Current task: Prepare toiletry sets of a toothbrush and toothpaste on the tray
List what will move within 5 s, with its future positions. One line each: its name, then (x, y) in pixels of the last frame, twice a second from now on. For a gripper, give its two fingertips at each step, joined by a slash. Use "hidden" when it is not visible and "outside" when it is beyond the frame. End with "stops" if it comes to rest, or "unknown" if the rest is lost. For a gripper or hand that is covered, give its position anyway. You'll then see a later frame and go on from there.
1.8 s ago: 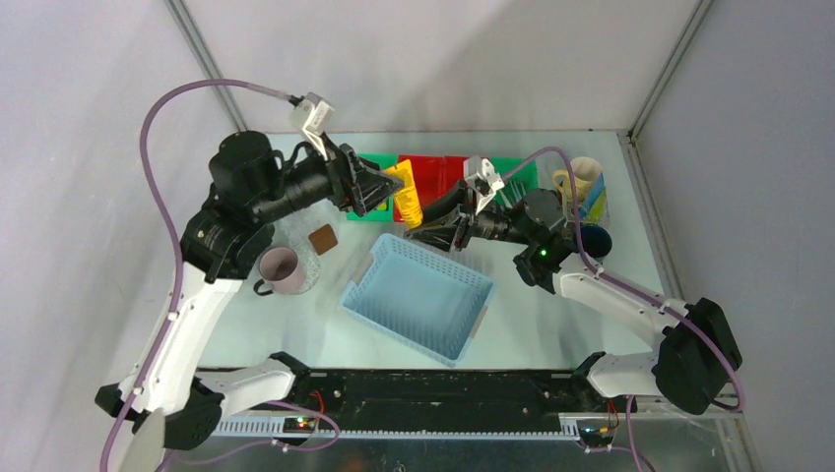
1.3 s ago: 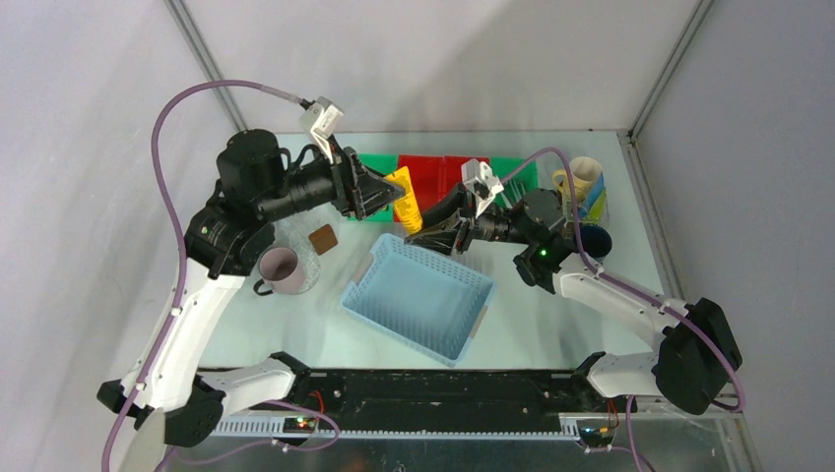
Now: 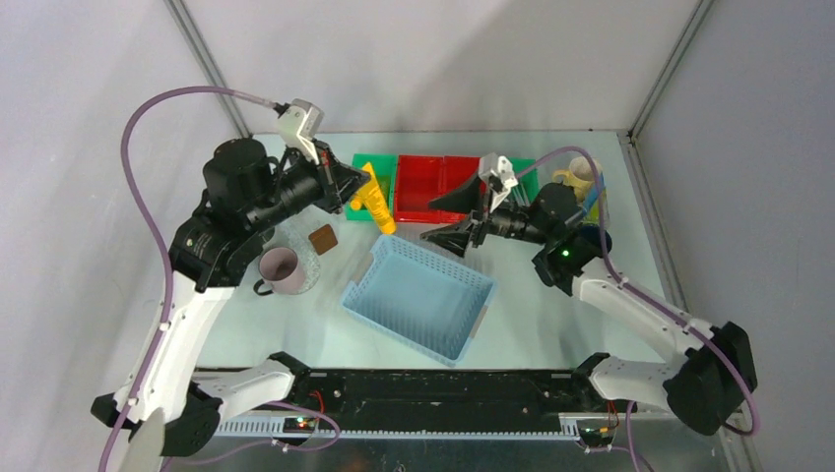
orange-yellow toothpaste tube: (373, 198) (325, 187) (297, 180) (292, 186) hidden hidden hidden hidden hidden hidden hidden
robot's left gripper: (368, 173)/(368, 173) (315, 162)/(315, 162) (280, 150)/(280, 150) (271, 149)/(271, 149) (274, 161)/(274, 161) (273, 160)/(273, 160) (273, 159)/(273, 159) (273, 159)/(273, 159) (272, 164)/(272, 164) (276, 168)/(276, 168) (278, 174)/(279, 173)
robot's right gripper: (420, 233)/(427, 204) (474, 222)/(505, 187) (529, 229)/(573, 207) (534, 236)/(578, 215) (544, 234)/(590, 216) stops

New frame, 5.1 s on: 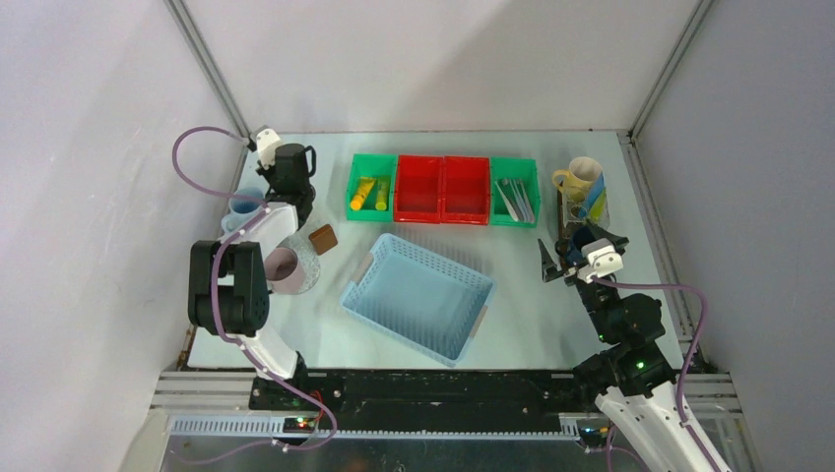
orange-yellow toothpaste tube: (363, 193) (363, 193) (363, 193) (363, 193) (363, 193) (363, 193) (363, 193) (365, 192) (362, 174) (360, 156) (364, 149)
robot's left gripper: (277, 174)/(280, 173) (268, 178)/(285, 166) (263, 152)/(294, 137) (319, 147)/(344, 148) (352, 170)/(366, 175) (362, 188)/(374, 193) (357, 195)/(370, 199) (360, 201)/(369, 204) (355, 169)/(365, 171) (348, 169)/(359, 169) (355, 173)/(365, 172)
robot's right gripper: (540, 237)/(585, 219) (541, 237)/(586, 219) (542, 237)/(588, 219) (540, 238)/(585, 220) (539, 239)/(584, 220) (539, 239)/(584, 220) (538, 240)/(583, 221) (537, 241)/(581, 221) (536, 241)/(581, 221) (531, 244)/(574, 222) (503, 229)/(540, 206)

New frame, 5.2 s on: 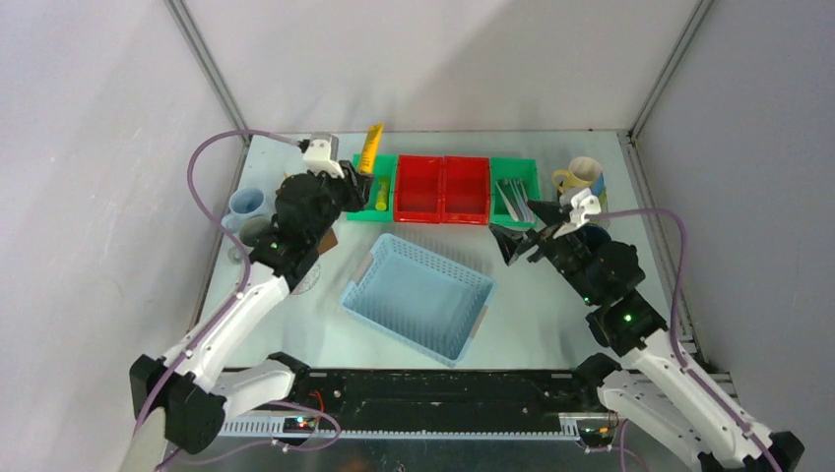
orange-yellow toothpaste tube: (370, 150) (399, 160) (427, 171) (434, 178) (440, 186) (446, 194) (446, 204) (432, 201) (424, 203) (421, 205) (400, 203)
robot's left gripper: (362, 175)/(372, 175) (391, 186)/(402, 191) (413, 192)/(424, 199) (428, 202)/(438, 210) (426, 203)/(438, 210) (400, 199)/(433, 223) (382, 178)/(416, 197) (400, 189)/(431, 190) (401, 197)/(424, 193) (410, 200)/(421, 197) (415, 199)/(416, 199)
robot's right gripper: (490, 222)/(525, 201) (452, 197)/(481, 183) (435, 189)/(461, 177) (426, 191)/(446, 179) (424, 196)/(430, 191) (433, 204)/(437, 200) (438, 212)/(442, 207) (435, 213)/(440, 208) (431, 213)/(435, 207) (426, 213)/(431, 208) (421, 220)/(435, 202)

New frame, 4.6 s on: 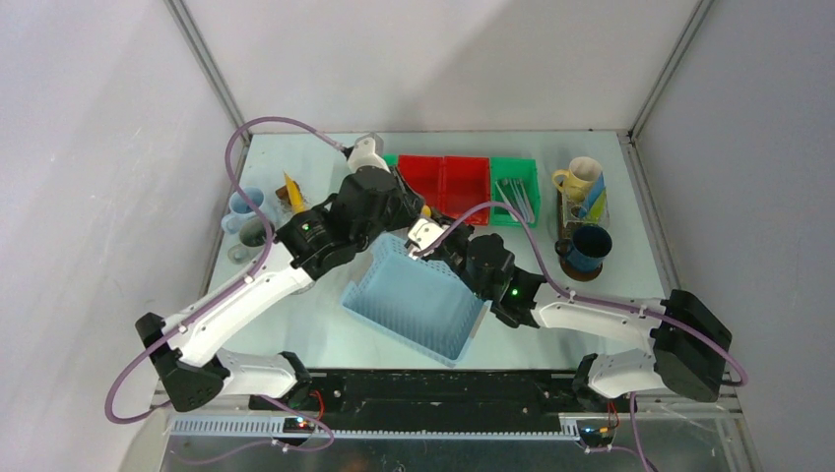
orange-yellow toothpaste tube: (420, 206) (392, 201) (364, 197) (334, 197) (306, 198) (299, 200) (298, 200) stops
robot's left gripper: (416, 201)/(422, 200) (405, 196)/(406, 195) (360, 182)/(361, 181) (324, 184)/(325, 184) (300, 182)/(301, 182) (289, 182)/(290, 182) (287, 184)/(288, 183) (289, 181)/(289, 181) (289, 184)/(290, 184) (291, 191)/(294, 190) (283, 197)/(301, 185)
robot's right gripper: (426, 214)/(430, 208) (417, 225)/(438, 198) (439, 233)/(471, 197) (470, 236)/(504, 205) (471, 244)/(504, 212) stops

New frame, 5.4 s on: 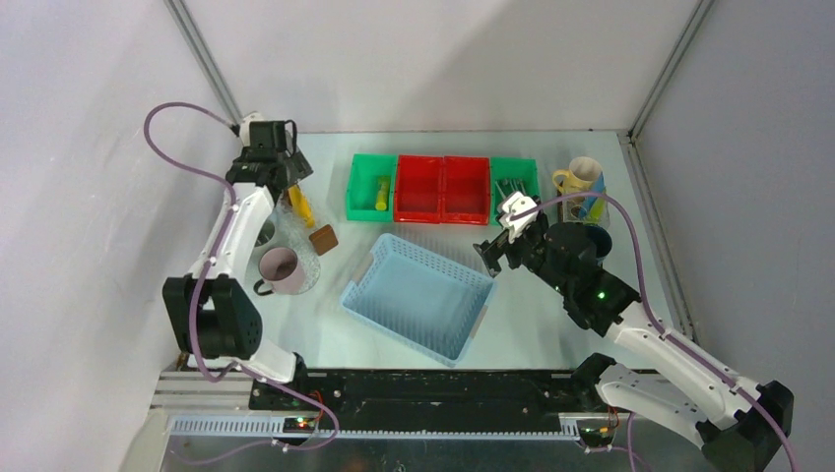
lime-green toothpaste tube: (382, 193) (382, 193) (382, 193) (382, 193) (381, 193) (381, 194) (376, 193) (353, 167) (340, 165) (330, 171) (335, 183)
robot's left gripper: (272, 187)/(300, 170) (325, 168)/(349, 162) (357, 186)/(373, 183) (370, 193)/(385, 190) (373, 199)/(387, 196) (377, 199)/(388, 198) (381, 200)/(381, 200) (357, 171)/(357, 171) (330, 178)/(330, 178) (335, 188)/(335, 188) (346, 200)/(346, 200)
robot's right gripper: (475, 243)/(507, 213) (476, 243)/(509, 214) (479, 244)/(512, 215) (482, 246)/(516, 217) (490, 246)/(524, 217) (490, 245)/(524, 217) (480, 242)/(513, 213) (477, 237)/(511, 210) (461, 239)/(494, 210) (393, 248)/(419, 209) (346, 241)/(371, 202)

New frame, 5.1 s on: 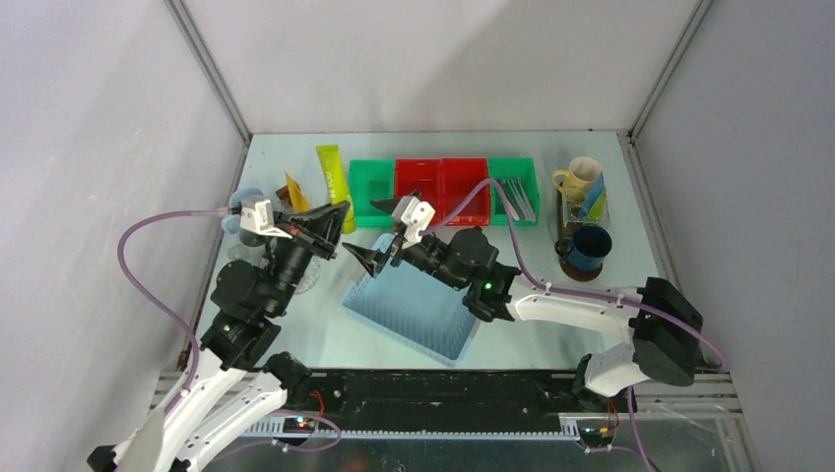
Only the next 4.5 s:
lime-green toothpaste tube: (335, 184) (347, 188) (352, 190) (369, 217) (378, 236) (370, 236) (369, 235) (372, 233) (369, 227) (351, 208)
robot's left gripper: (347, 201)/(347, 201) (358, 207)/(358, 207) (350, 210)/(366, 214) (307, 195)/(340, 188) (330, 195)/(361, 181) (347, 201)/(369, 191) (324, 214)/(356, 199) (344, 221)/(364, 212) (357, 213)/(357, 213) (336, 191)/(336, 191)
robot's right gripper: (343, 241)/(369, 202) (337, 231)/(354, 206) (349, 228)/(358, 214) (372, 242)/(380, 228) (390, 244)/(395, 231) (387, 240)/(391, 230) (389, 237)/(393, 228) (391, 236)/(395, 227) (392, 233)/(396, 224) (386, 246)/(399, 220)

